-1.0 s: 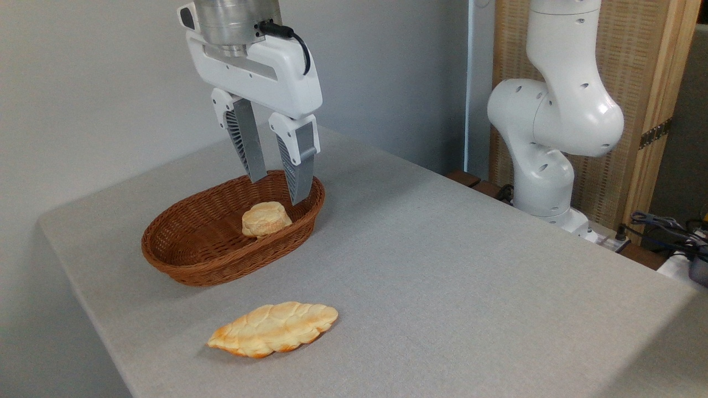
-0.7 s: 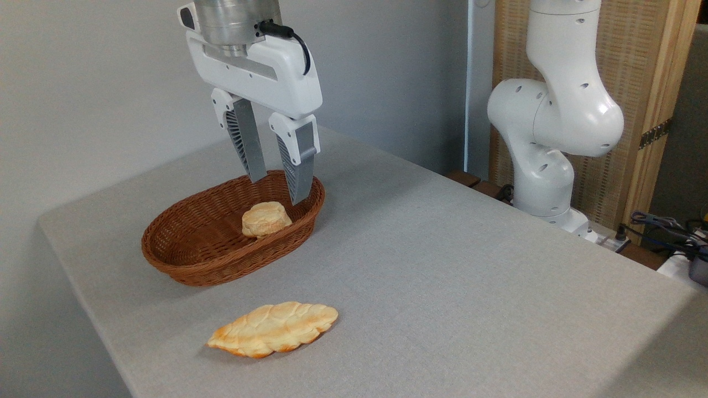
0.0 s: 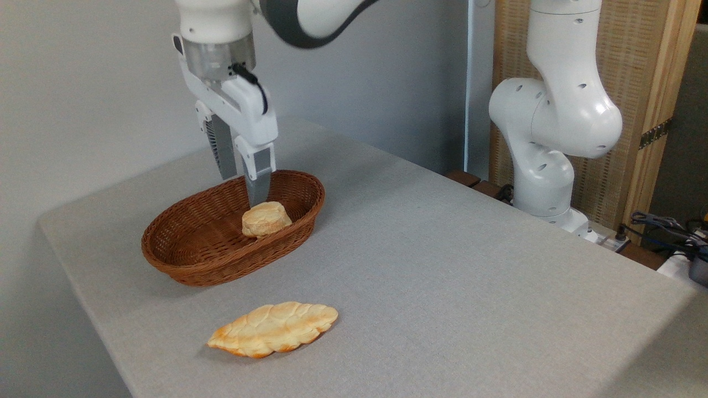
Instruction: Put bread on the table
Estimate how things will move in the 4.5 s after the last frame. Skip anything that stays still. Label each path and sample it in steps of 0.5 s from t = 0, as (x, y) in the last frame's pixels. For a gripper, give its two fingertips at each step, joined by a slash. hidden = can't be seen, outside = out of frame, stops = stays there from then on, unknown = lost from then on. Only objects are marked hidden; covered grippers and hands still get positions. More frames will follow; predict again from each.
round bread roll: (267, 220) (267, 220) (268, 221) (268, 221) (254, 205) (303, 209) (333, 259) (343, 278) (339, 274) (336, 271)
robot gripper: (228, 179)/(256, 207) (244, 199)/(269, 224) (256, 211)/(277, 237) (259, 214)/(274, 235) (243, 199)/(260, 219) (289, 205)/(309, 224) (312, 226)/(336, 247) (305, 223)/(332, 245) (275, 203)/(309, 226) (252, 188)/(291, 211)

